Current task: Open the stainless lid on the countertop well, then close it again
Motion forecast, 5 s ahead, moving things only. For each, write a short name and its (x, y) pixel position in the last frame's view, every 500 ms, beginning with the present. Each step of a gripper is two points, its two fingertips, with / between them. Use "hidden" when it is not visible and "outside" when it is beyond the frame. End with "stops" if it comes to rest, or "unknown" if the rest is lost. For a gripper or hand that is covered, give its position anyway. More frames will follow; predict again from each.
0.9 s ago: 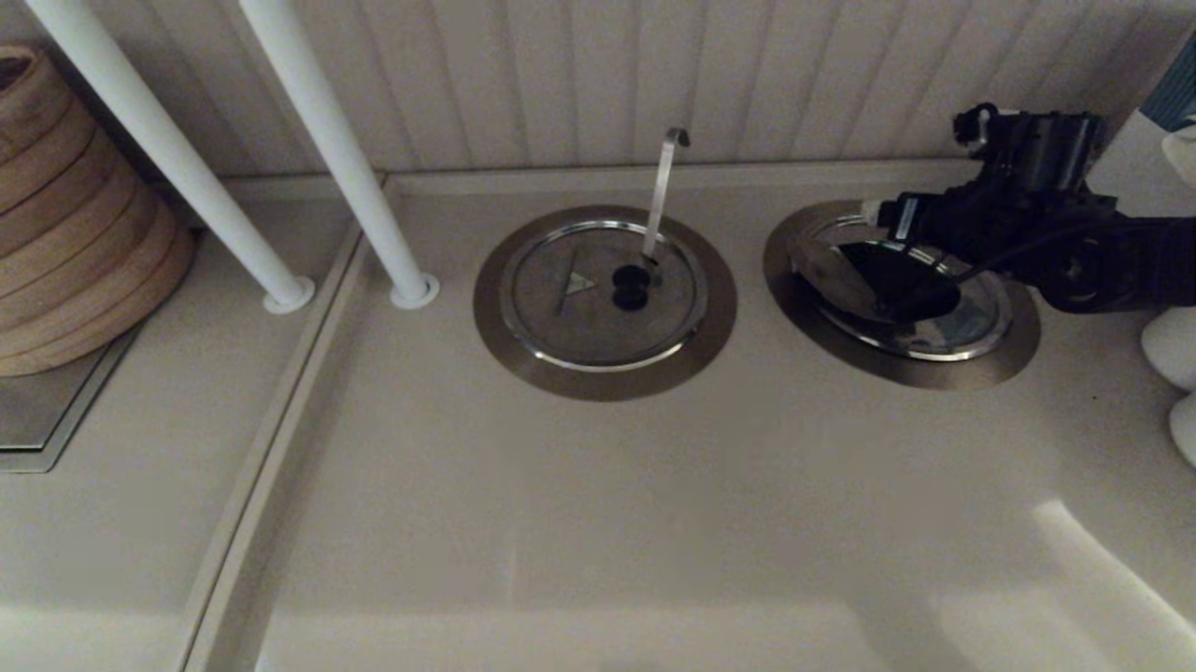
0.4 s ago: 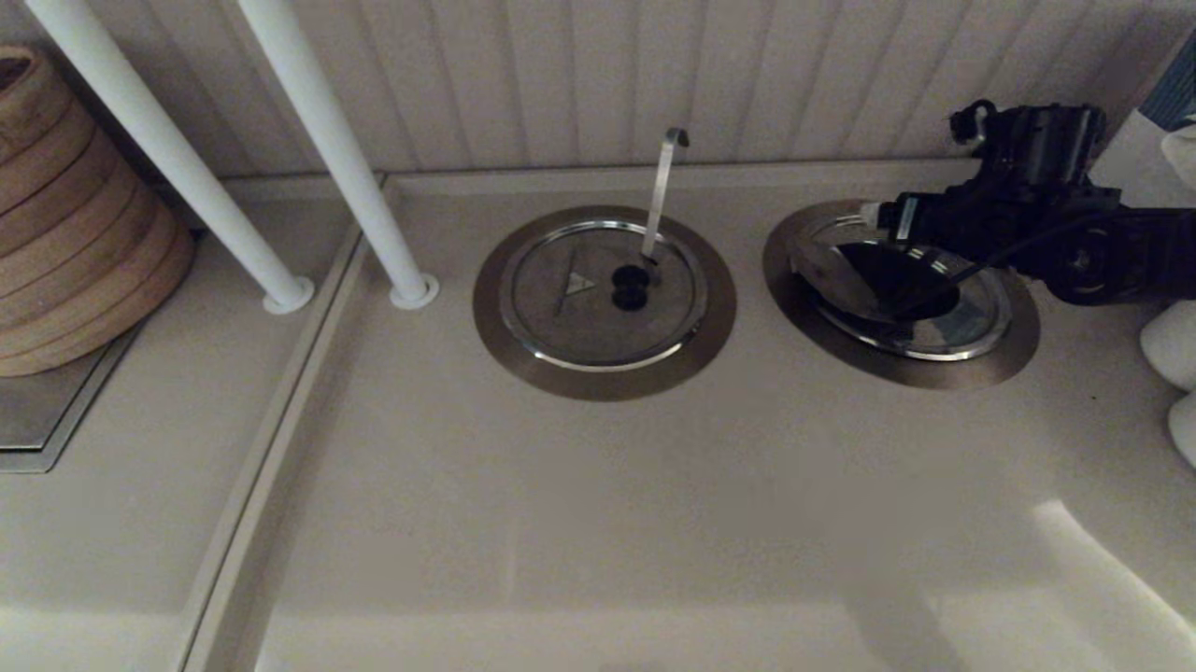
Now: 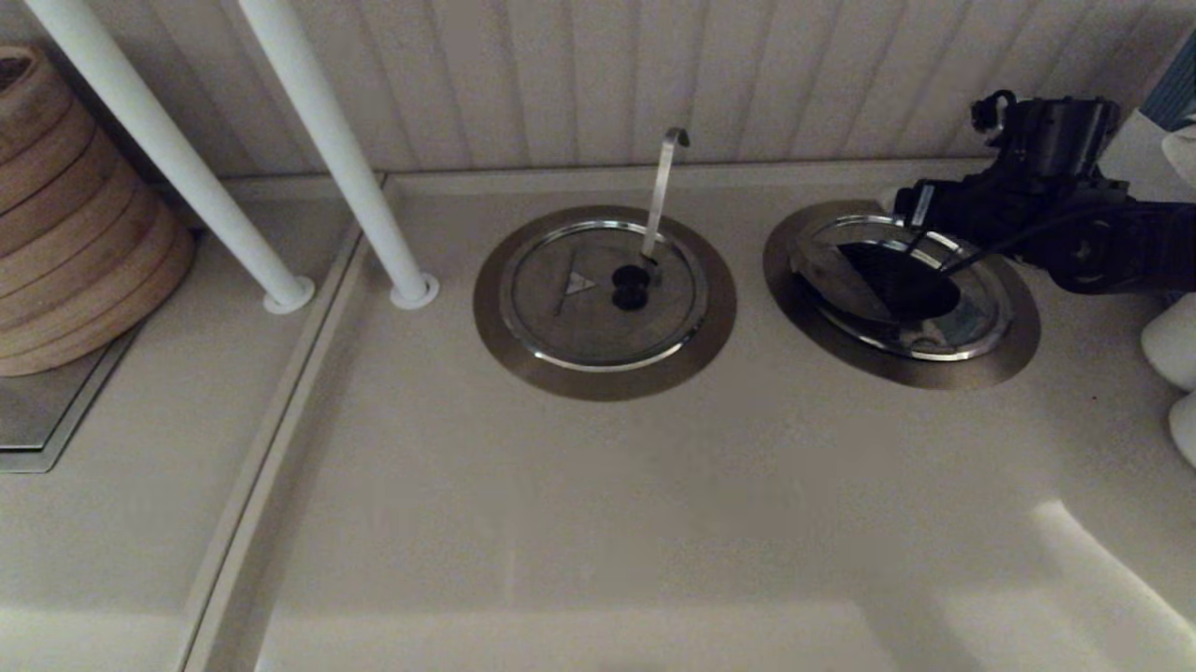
robot's right gripper: (890, 190)/(975, 201) (883, 177)/(965, 196) (867, 176)/(946, 198) (871, 172)/(952, 194) (881, 195)/(967, 211) (889, 190)/(981, 206) (869, 176)/(962, 192) (804, 239)/(903, 232) (789, 270)/(886, 245) (781, 307)/(872, 268) (788, 306)/(877, 267)

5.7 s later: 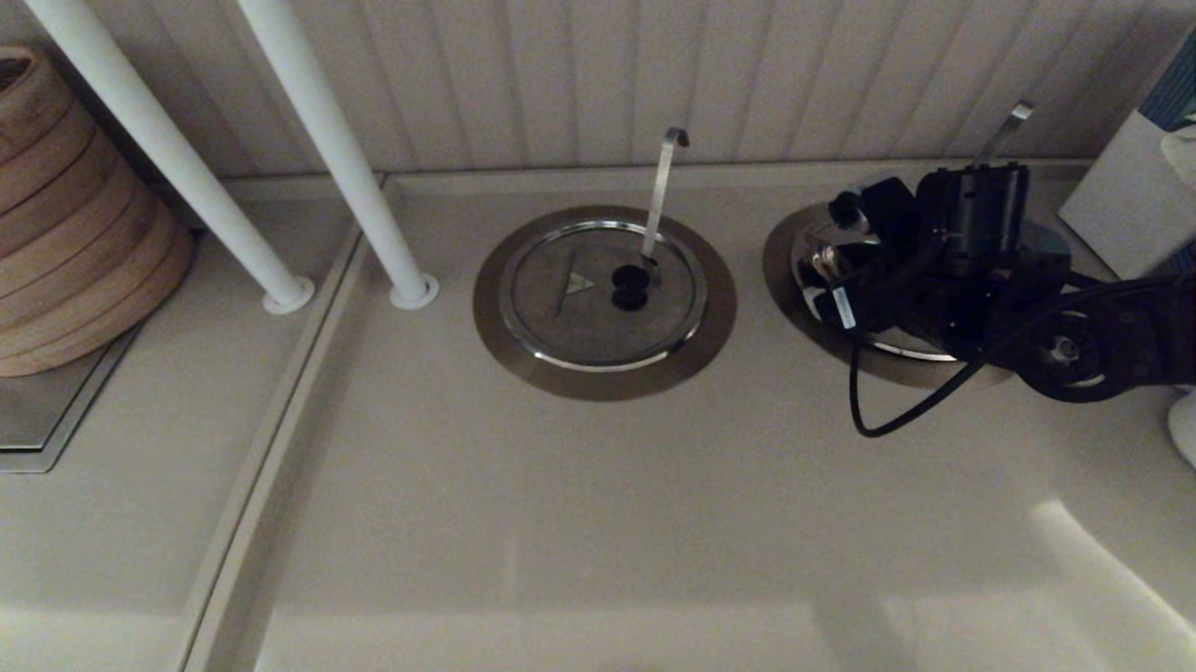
robot's right gripper: (812, 286)/(904, 251) (837, 263)/(934, 231) (894, 224)/(1002, 195) (937, 205)/(1053, 178) (956, 194)/(1079, 169) (1124, 184)/(1193, 175) outside outside outside outside outside

